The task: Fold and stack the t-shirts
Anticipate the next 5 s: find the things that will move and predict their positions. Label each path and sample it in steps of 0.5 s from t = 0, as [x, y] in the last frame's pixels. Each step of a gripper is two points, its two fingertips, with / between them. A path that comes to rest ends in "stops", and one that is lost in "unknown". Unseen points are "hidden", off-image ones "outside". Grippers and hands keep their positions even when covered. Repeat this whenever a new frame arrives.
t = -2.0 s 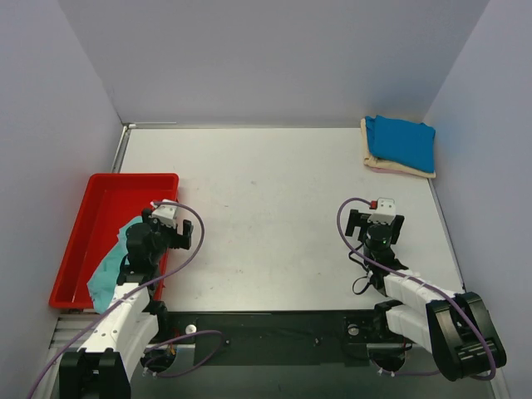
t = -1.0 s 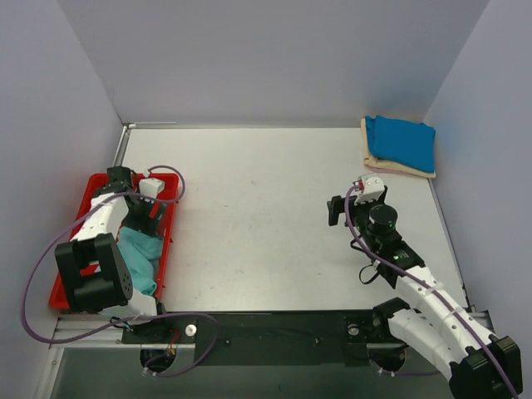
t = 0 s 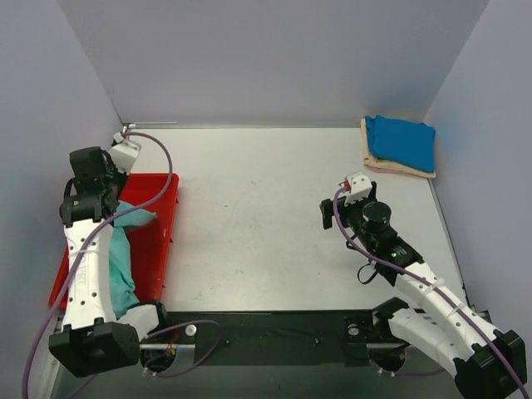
turquoise t-shirt: [116, 254] [195, 226] [253, 247] [251, 248] [249, 248] [249, 248] [249, 248] [249, 248] [242, 243] [296, 203] [303, 195]
robot's left gripper: [106, 187]/[106, 187] [236, 138]/[236, 138] [321, 199]/[327, 221] [215, 189]/[230, 210] [166, 222]/[186, 234] [166, 224]/[186, 235] [167, 226]/[186, 238] [164, 225]/[183, 236] [137, 174]/[161, 186] [232, 172]/[245, 196] [293, 223]/[295, 249]
robot's right gripper: [321, 205]/[349, 194] [330, 185]/[360, 179] [363, 185]/[390, 193] [307, 215]/[328, 214] [274, 289]/[281, 264] [264, 300]/[252, 277] [262, 291]/[254, 280] [259, 288]/[259, 288] [240, 159]/[240, 159] [367, 178]/[367, 178] [366, 172]/[366, 172]

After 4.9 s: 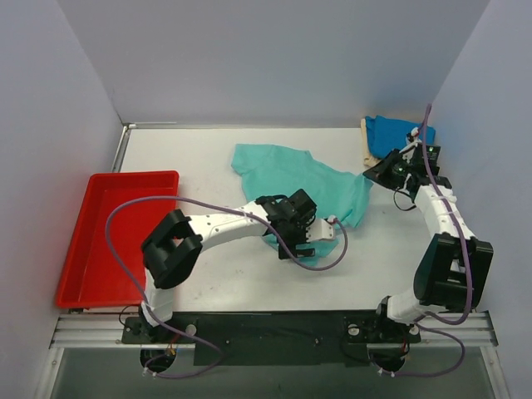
turquoise t-shirt: [301, 195] [319, 195] [314, 213] [296, 175] [287, 178] [295, 190] [299, 195] [301, 196] [305, 196] [313, 185] [311, 173]
robot's left gripper: [290, 228]/[292, 255] [260, 209]/[260, 209] [232, 171]/[239, 185] [217, 150]/[227, 164] [249, 171]/[256, 187] [272, 230]/[274, 251] [265, 234]/[266, 245] [262, 235]/[262, 251] [252, 237]/[252, 237] [217, 167]/[217, 167] [134, 132]/[134, 132]
robot's right gripper: [365, 173]/[365, 173] [394, 165]/[394, 165] [323, 160]/[323, 160] [334, 7]/[334, 7] [375, 154]/[375, 154] [380, 177]/[380, 177] [390, 171]/[390, 171] [394, 171]/[394, 171] [394, 171]/[394, 171] [410, 144]/[410, 144] [451, 153]/[451, 153]

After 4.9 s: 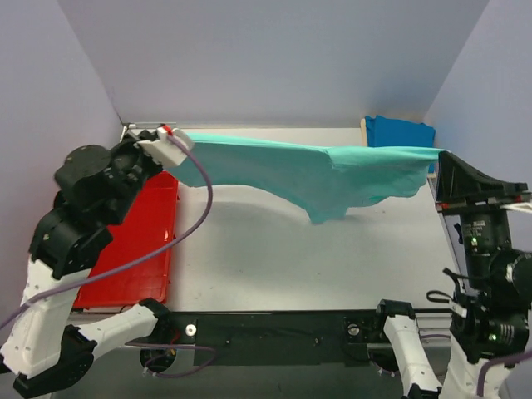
turquoise t-shirt: [314, 172] [293, 179] [281, 180] [284, 198] [286, 217] [285, 221] [283, 218] stops
robot's left gripper: [145, 133]/[145, 133] [154, 121]/[154, 121] [168, 57]/[168, 57] [177, 116]/[177, 116] [191, 238]/[191, 238] [199, 233]/[199, 233] [198, 228]/[198, 228] [195, 223]/[197, 226] [181, 193]/[190, 200] [196, 221]/[203, 236] [201, 232]/[202, 236]
robot's right gripper: [445, 148]/[445, 148] [428, 115]/[428, 115] [392, 47]/[392, 47] [382, 121]/[382, 121] [359, 247]/[359, 247] [355, 252]/[355, 252] [358, 233]/[358, 233] [355, 233]/[355, 233] [356, 221]/[370, 227] [354, 255]/[366, 262] [367, 261]/[367, 261]

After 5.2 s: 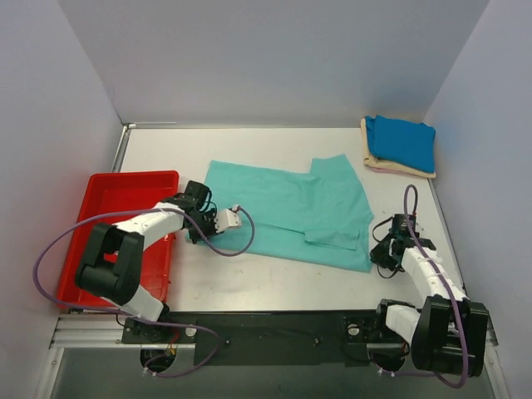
turquoise t-shirt: [286, 214] [285, 224] [285, 229] [285, 229] [285, 229] [283, 233] [281, 245] [279, 252] [279, 252] [279, 252] [278, 248]
robot's left gripper: [207, 237]/[207, 242] [203, 268]/[204, 284] [186, 177]/[200, 195] [188, 171]/[201, 186] [194, 187]/[202, 199] [196, 203]/[196, 203] [191, 230]/[191, 230] [190, 237]/[190, 237] [191, 228]/[192, 241] [202, 238]/[202, 238] [201, 251]/[203, 259]
robot's right gripper: [372, 260]/[372, 260] [394, 224]/[400, 231] [335, 151]/[347, 152] [324, 167]/[337, 166] [330, 175]/[330, 175] [335, 187]/[335, 187] [348, 222]/[348, 222] [349, 237]/[349, 237] [347, 228]/[355, 228] [345, 238]/[345, 238] [343, 209]/[343, 209]

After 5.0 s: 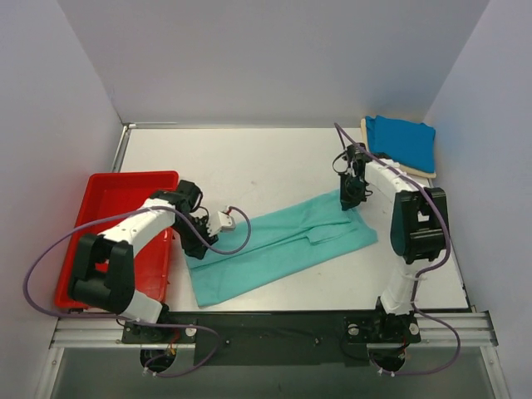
turquoise t-shirt: [278, 248] [278, 248] [276, 236] [274, 225] [278, 227] [277, 222] [282, 208] stops
robot's left gripper: [201, 251]/[203, 259] [201, 239]/[201, 240] [195, 245]/[195, 246] [206, 261]/[206, 262] [222, 278]/[221, 284] [226, 274]/[225, 288] [230, 267]/[229, 285] [246, 265]/[239, 285] [253, 263]/[243, 280] [252, 269]/[243, 285] [248, 279]/[248, 279]
robot's right gripper: [343, 209]/[343, 209] [358, 238]/[358, 238] [343, 193]/[343, 193] [320, 161]/[322, 161] [334, 169]/[341, 173] [310, 157]/[310, 157] [305, 145]/[318, 161] [304, 228]/[316, 203] [320, 291]/[313, 266] [315, 288]/[308, 274] [309, 284]/[309, 284]

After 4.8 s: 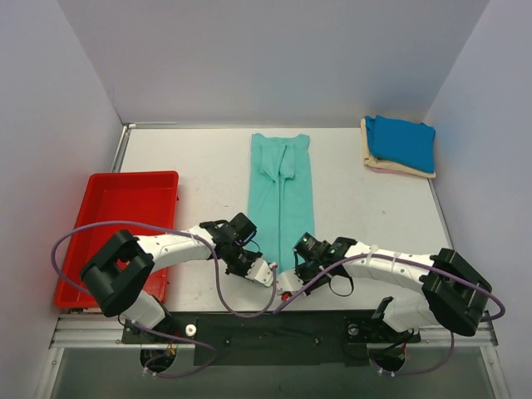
turquoise t-shirt: [280, 209] [275, 206] [271, 202] [271, 200] [271, 197] [271, 197] [271, 197] [273, 195] [276, 194] stops
robot's left gripper: [252, 276]/[251, 277] [244, 285]/[244, 285] [245, 227]/[245, 227] [245, 203]/[245, 203] [244, 200]/[244, 200] [242, 200]/[243, 201] [239, 186]/[244, 196] [243, 208]/[243, 209] [238, 193]/[243, 202] [250, 229]/[248, 249] [247, 233]/[247, 236]
robot's right gripper: [308, 281]/[308, 281] [309, 286]/[309, 286] [303, 237]/[303, 237] [304, 215]/[304, 215] [301, 211]/[301, 211] [300, 205]/[300, 203] [299, 191]/[301, 188] [296, 218]/[296, 218] [304, 219]/[308, 218] [305, 251]/[306, 237] [302, 237]/[302, 237]

